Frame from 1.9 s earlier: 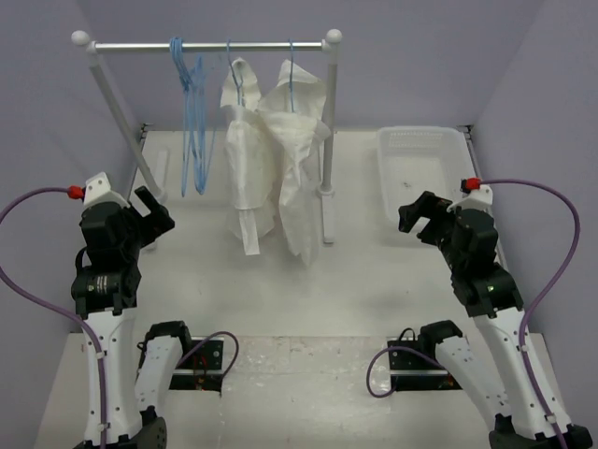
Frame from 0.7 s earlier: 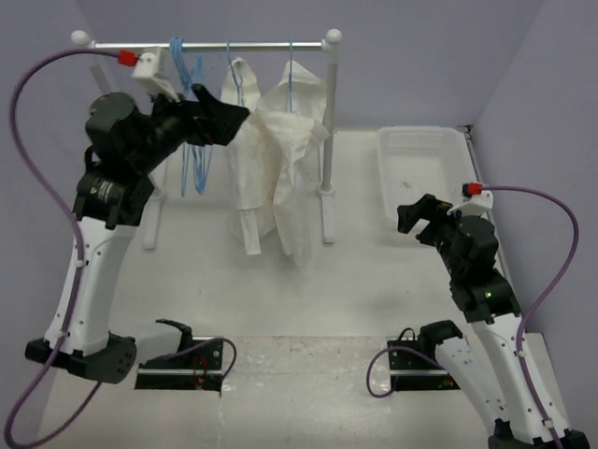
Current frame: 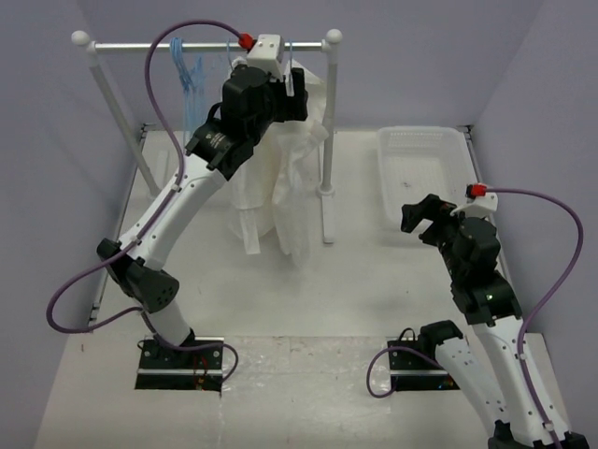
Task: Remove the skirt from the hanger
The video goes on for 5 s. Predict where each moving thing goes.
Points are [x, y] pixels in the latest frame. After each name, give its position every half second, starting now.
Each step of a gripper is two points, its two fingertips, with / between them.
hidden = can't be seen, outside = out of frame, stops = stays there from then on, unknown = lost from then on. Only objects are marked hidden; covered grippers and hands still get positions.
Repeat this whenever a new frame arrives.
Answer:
white ruffled skirt: [293, 154] [291, 154] [286, 152] [266, 179] [279, 211] [293, 217] [299, 214] [301, 217] [306, 231] [308, 230] [308, 240]
blue wire hanger: [292, 110] [292, 109] [277, 102] [260, 135] [267, 167] [284, 168] [286, 166] [290, 150] [273, 141] [258, 160] [264, 185]
robot's left gripper: [272, 90]/[306, 94] [295, 94]/[295, 94] [283, 83]/[283, 83] [259, 108]/[259, 108] [264, 150]/[264, 150] [280, 154]/[280, 154] [278, 146]/[278, 146] [282, 142]/[282, 142] [258, 118]/[258, 118] [257, 121]/[257, 121] [274, 153]/[274, 153]
robot's right gripper: [405, 205]/[438, 215] [407, 205]/[440, 215] [408, 206]/[441, 216] [395, 212]/[428, 215] [337, 257]/[362, 236] [294, 275]/[315, 243] [294, 257]/[295, 256] [304, 272]/[304, 272] [307, 298]/[308, 298] [308, 286]/[311, 284] [310, 275]/[339, 262]

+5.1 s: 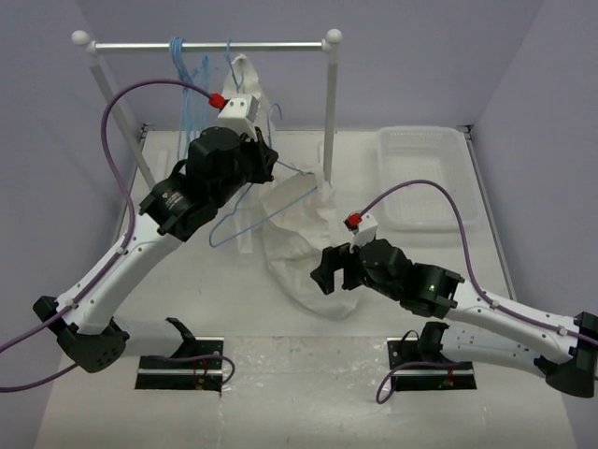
blue wire hanger: [265, 189] [200, 150] [113, 168] [148, 155] [142, 126] [133, 110] [134, 109] [142, 114] [151, 114] stops
robot's left gripper: [275, 153]/[275, 153] [210, 108]/[210, 108] [110, 113]/[110, 113] [141, 113]/[141, 113] [137, 88]/[137, 88] [127, 69]/[127, 69] [128, 72]/[128, 72] [117, 86]/[148, 91] [116, 93]/[161, 101] [143, 120]/[182, 127] [155, 130]/[193, 139]
robot's right gripper: [312, 273]/[342, 260] [328, 265]/[358, 254] [329, 265]/[359, 254] [329, 261]/[360, 249] [332, 257]/[363, 245] [334, 252]/[366, 240] [335, 250]/[367, 239] [337, 248]/[370, 237] [336, 250]/[368, 239] [334, 253]/[365, 241] [333, 254]/[364, 243]

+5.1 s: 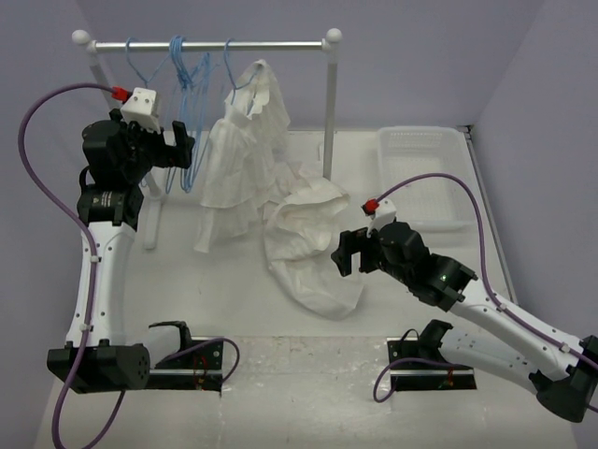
blue wire hanger: [185, 118] [184, 118] [184, 118] [183, 118] [180, 116] [181, 116] [175, 105] [161, 98] [144, 104] [144, 112] [143, 116]
robot's left gripper: [154, 130]/[193, 139] [149, 129]/[189, 137] [139, 125]/[182, 133] [149, 129]/[179, 134] [154, 130]/[173, 133] [171, 133]/[177, 134] [177, 126]/[177, 126] [155, 108]/[155, 108] [144, 121]/[144, 121] [129, 132]/[167, 132] [149, 112]/[190, 119]

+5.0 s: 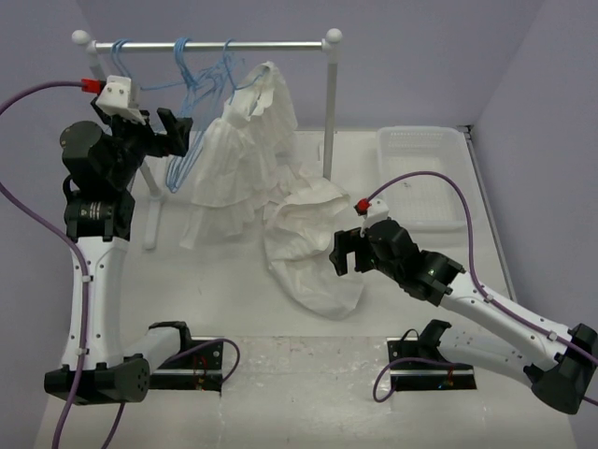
blue wire hanger: [194, 117] [193, 115] [193, 115] [193, 116] [192, 115] [189, 113] [183, 107] [174, 106] [187, 112] [209, 116] [213, 115]
robot's left gripper: [149, 112]/[190, 119] [183, 115]/[215, 124] [183, 119]/[209, 124] [185, 121]/[201, 124] [187, 123]/[193, 124] [190, 123]/[190, 123] [183, 111]/[183, 111] [170, 109]/[170, 109] [188, 108]/[188, 108] [168, 120]/[207, 128] [157, 150]/[195, 149]

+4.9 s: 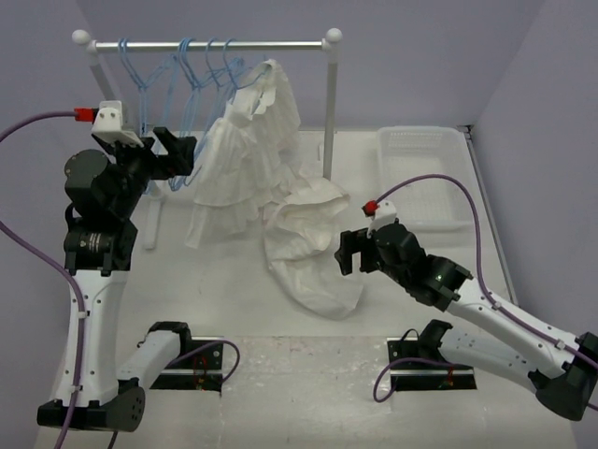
white ruffled skirt: [307, 239] [307, 239] [307, 239] [314, 236] [369, 179] [434, 146] [446, 159] [436, 180] stops
robot's left gripper: [154, 137]/[193, 138] [148, 187]/[186, 181] [146, 198]/[185, 193] [141, 199]/[181, 193] [142, 201]/[182, 196] [141, 200]/[181, 194] [148, 200]/[186, 193] [146, 200]/[184, 192] [143, 201]/[181, 191] stops
robot's right gripper: [336, 253]/[368, 243] [321, 256]/[352, 244] [296, 256]/[327, 252] [319, 252]/[320, 252] [418, 136]/[420, 137] [472, 98]/[473, 99] [458, 129]/[459, 130] [439, 167]/[440, 168] [419, 182]/[423, 183] [420, 152]/[453, 162] [427, 212]/[462, 226]

